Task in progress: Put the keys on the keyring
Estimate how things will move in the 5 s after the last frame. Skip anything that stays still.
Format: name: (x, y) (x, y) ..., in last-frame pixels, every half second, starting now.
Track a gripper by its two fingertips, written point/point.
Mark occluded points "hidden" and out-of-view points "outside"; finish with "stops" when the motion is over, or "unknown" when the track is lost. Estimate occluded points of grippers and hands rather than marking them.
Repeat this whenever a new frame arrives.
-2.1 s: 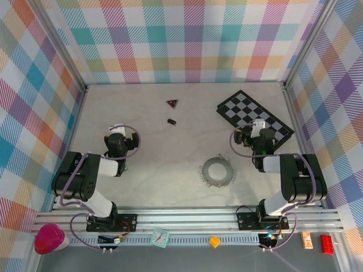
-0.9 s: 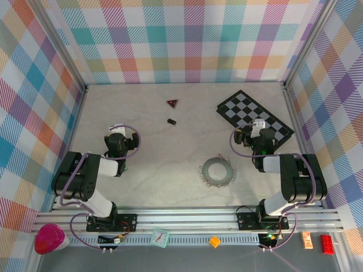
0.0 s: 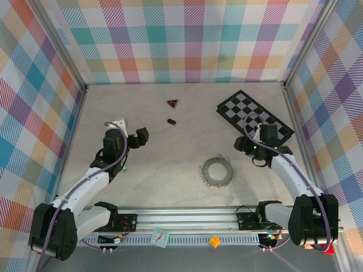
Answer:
metal ring disc with small keyrings: (217, 171) (217, 171) (217, 171) (218, 171) (219, 171) (219, 172) (219, 172) (219, 172) (217, 171) (207, 165) (195, 160)
robot's left gripper: (126, 132)/(144, 129) (148, 145)/(164, 143) (141, 145)/(158, 140) (139, 147)/(156, 142) (137, 146)/(154, 141) (137, 146)/(154, 141) (136, 147)/(153, 141) (135, 148)/(152, 142) (134, 148)/(151, 142) (138, 138)/(153, 139) (168, 138)/(173, 145)
robot's right gripper: (236, 144)/(246, 149) (209, 157)/(218, 157) (195, 167)/(203, 164) (198, 168)/(203, 165) (201, 168)/(205, 166) (204, 167)/(207, 165) (203, 168)/(205, 167) (203, 168)/(204, 168) (204, 167)/(204, 167) (198, 156)/(198, 156) (192, 150)/(192, 150)

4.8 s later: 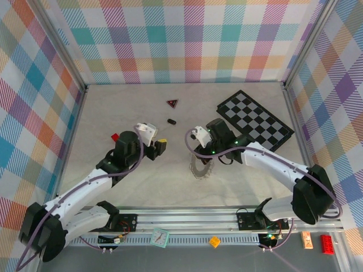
metal ring disc with small keyrings: (201, 162) (186, 156) (187, 159) (188, 159) (188, 160) (186, 160) (187, 160) (188, 160) (189, 158) (189, 156) (191, 161)
robot's left gripper: (157, 135)/(165, 140) (176, 135)/(180, 146) (179, 147)/(183, 156) (182, 151)/(185, 157) (183, 153)/(185, 157) (184, 154)/(185, 158) (189, 161)/(189, 165) (179, 154)/(181, 161) (182, 153)/(184, 160) (182, 154)/(184, 159) (183, 157)/(183, 159)
robot's right gripper: (195, 152)/(195, 152) (189, 150)/(189, 150) (188, 151)/(188, 151) (187, 151)/(187, 151) (187, 151)/(187, 151) (187, 151)/(187, 151) (187, 151)/(187, 151) (187, 152)/(187, 151) (187, 151)/(187, 151) (190, 150)/(192, 147) (187, 146)/(193, 148)

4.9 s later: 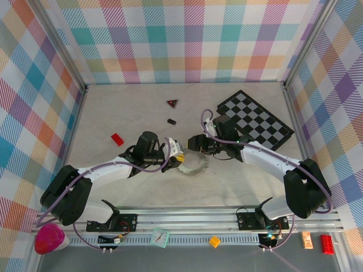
metal ring disc with small keyrings: (191, 160) (190, 162) (190, 162) (190, 162) (190, 162) (190, 162) (189, 162) (189, 161) (189, 161) (183, 144) (175, 152)
robot's left gripper: (183, 156)/(184, 159) (176, 149)/(178, 154) (167, 157)/(172, 158) (170, 161)/(174, 161) (174, 165)/(177, 165) (176, 166)/(176, 166) (179, 162)/(179, 162) (183, 155)/(183, 155) (185, 153)/(185, 153) (182, 138)/(182, 138) (179, 145)/(179, 145)
robot's right gripper: (186, 146)/(192, 148) (195, 151)/(201, 154) (199, 153)/(206, 155) (200, 154)/(206, 155) (199, 154)/(205, 156) (199, 154)/(205, 156) (200, 153)/(205, 154) (198, 148)/(201, 146) (198, 149)/(200, 146) (185, 166)/(185, 162) (180, 160)/(181, 158)

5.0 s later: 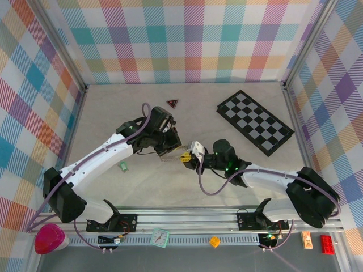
metal ring disc with small keyrings: (175, 152) (179, 156) (181, 159) (176, 162) (180, 163) (180, 164) (178, 165) (178, 166) (178, 167) (180, 168) (181, 169)
robot's left gripper: (179, 145)/(179, 145) (178, 151)/(178, 151) (180, 155)/(180, 155) (180, 154)/(180, 154) (180, 155)/(180, 155) (180, 155)/(180, 155) (179, 156)/(179, 156) (157, 141)/(167, 131) (163, 146)/(168, 154) (177, 156)/(177, 162) (178, 161)/(178, 163)

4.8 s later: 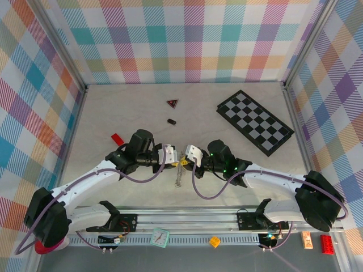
robot's left gripper: (178, 158)/(178, 162) (179, 162)/(179, 162) (181, 162)/(181, 162) (184, 162)/(184, 162) (184, 163)/(184, 163) (181, 155)/(184, 162) (181, 159)/(182, 162) (182, 162)/(182, 162) stops
robot's right gripper: (181, 162)/(181, 162) (182, 164)/(183, 159) (188, 163)/(190, 158) (186, 164)/(187, 159) (184, 161)/(184, 159) (184, 159)/(184, 159) (182, 161)/(182, 161) (182, 161)/(182, 161) (188, 163)/(189, 156) (187, 165)/(187, 162) (184, 166)/(184, 164)

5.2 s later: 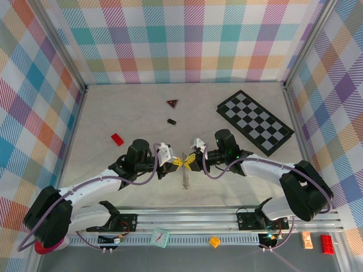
metal ring disc with small keyrings: (185, 171) (185, 171) (183, 173) (181, 174) (180, 173) (177, 172) (176, 173) (177, 174) (179, 174) (180, 169) (181, 166)
robot's left gripper: (182, 163)/(182, 163) (182, 162)/(182, 163) (180, 163)/(180, 164) (182, 164)/(182, 164) (182, 162)/(182, 162) (182, 162)/(182, 162) (183, 162)/(183, 162) (181, 163)/(181, 163) (182, 161)/(182, 161) (177, 156)/(181, 164) (173, 156)/(177, 164)

